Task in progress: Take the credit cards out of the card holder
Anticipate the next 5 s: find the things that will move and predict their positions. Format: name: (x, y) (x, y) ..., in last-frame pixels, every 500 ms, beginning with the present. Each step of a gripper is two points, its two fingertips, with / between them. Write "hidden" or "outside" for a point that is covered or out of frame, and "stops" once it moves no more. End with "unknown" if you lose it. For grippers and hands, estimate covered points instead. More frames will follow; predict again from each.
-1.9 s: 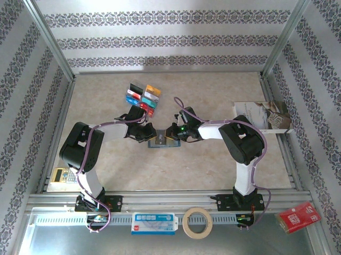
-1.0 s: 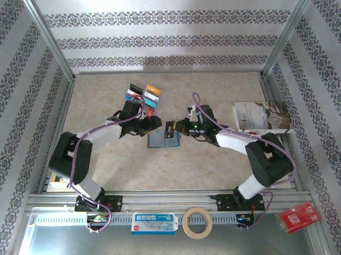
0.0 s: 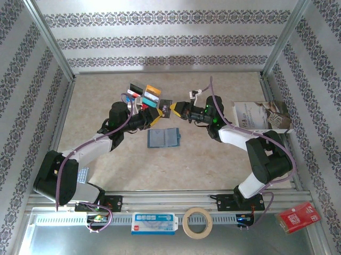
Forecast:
black credit card: (165, 108) (162, 108) (151, 109) hidden hidden hidden hidden hidden hidden hidden hidden
robot's left gripper: (160, 116)/(162, 112) (161, 111)/(161, 111) (144, 113)/(144, 113) (134, 90)/(134, 90) (135, 86)/(135, 86) (135, 85)/(135, 84) (137, 86)/(138, 86) (139, 86)/(139, 86) (141, 88)/(141, 87) (139, 89)/(143, 85) (137, 89)/(145, 83)
robot's right gripper: (171, 107)/(171, 107) (171, 106)/(171, 106) (173, 113)/(177, 118) (174, 112)/(182, 118) (172, 114)/(182, 120) (169, 116)/(179, 122) (168, 115)/(179, 121) (169, 114)/(179, 121) (169, 115)/(179, 121) stops

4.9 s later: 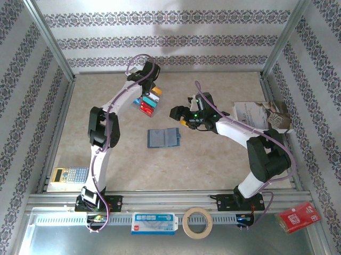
robot's left gripper: (139, 89)/(146, 84) (114, 111)/(126, 102) (118, 126)/(132, 117) (119, 124)/(132, 116) (124, 124)/(135, 117) (142, 129)/(147, 125) (154, 139)/(156, 137) (156, 139)/(157, 138) (157, 138)/(157, 138) (157, 138)/(158, 137) (158, 137)/(160, 136)
robot's right gripper: (169, 116)/(179, 121) (155, 127)/(167, 129) (152, 138)/(164, 136) (156, 143)/(168, 140) (161, 142)/(169, 140) (161, 141)/(167, 140) (161, 141)/(167, 140) (161, 141)/(167, 140) (167, 137)/(173, 136) (175, 130)/(182, 130) (170, 126)/(176, 127)

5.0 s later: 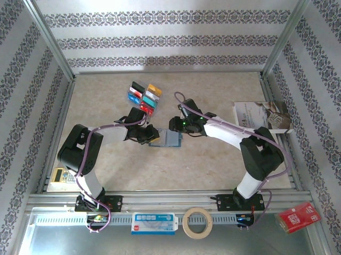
robot's right gripper: (170, 126)/(176, 127) (165, 133)/(168, 134) stops

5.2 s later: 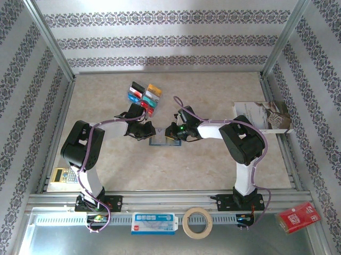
white credit card: (157, 137) (158, 137) (160, 137) (161, 137) (162, 137) (163, 137) (163, 137) (163, 137) (169, 130) (164, 118) (156, 112)
robot's left gripper: (154, 134)/(155, 133) (154, 134)/(156, 133) (153, 134)/(155, 133) (154, 133)/(155, 132) (157, 133)/(158, 132) (157, 134)/(158, 133) (157, 134)/(158, 133) (156, 134)/(157, 133) (152, 132)/(156, 131) (139, 115)/(147, 109) (147, 108)/(151, 103)
robot's right gripper: (164, 135)/(165, 136) (166, 135)/(166, 136) (168, 136)/(168, 136) (168, 136)/(168, 136) (168, 136)/(168, 136) (166, 135)/(168, 136) (165, 135)/(167, 136) (166, 135)/(167, 136) (175, 131)/(175, 131) (168, 117)/(168, 117) (159, 110)/(159, 110)

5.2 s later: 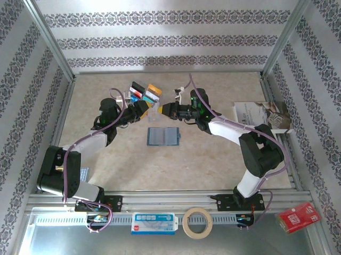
white credit card: (154, 112) (153, 109) (151, 106) (150, 104) (150, 104) (150, 102) (151, 97) (151, 92) (151, 94) stops
robot's left gripper: (149, 108)/(151, 104) (150, 104)/(150, 104) (147, 99)/(147, 99) (144, 98)/(144, 98) (144, 98)/(144, 98) (138, 107)/(141, 100) (115, 119)/(128, 110) (115, 123)/(128, 114) (117, 124)/(130, 115) stops
robot's right gripper: (158, 111)/(158, 111) (158, 109)/(158, 109) (154, 109)/(155, 111) (155, 109)/(156, 110) (155, 109)/(155, 110) (160, 109)/(160, 109) (165, 99)/(166, 99) (157, 95)/(157, 95) stops

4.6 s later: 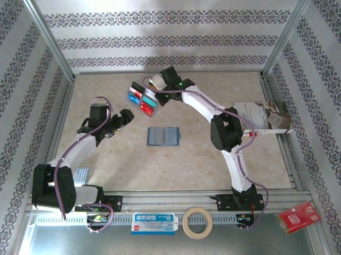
robot's left gripper: (119, 124)/(132, 114) (120, 124)/(132, 114) (122, 124)/(134, 114) (124, 124)/(136, 114) (121, 125)/(134, 115) (123, 124)/(135, 115) (130, 133)/(138, 127) (147, 139)/(150, 137) (153, 138)/(155, 137) (155, 138)/(156, 136) (156, 138)/(158, 137)
robot's right gripper: (157, 97)/(157, 96) (156, 96)/(158, 94) (159, 98)/(165, 95) (159, 133)/(169, 132) (154, 135)/(164, 134) (157, 138)/(166, 137) (161, 137)/(167, 137) (161, 137)/(166, 137) (162, 138)/(166, 137) (161, 137)/(166, 137) (161, 130)/(167, 130)

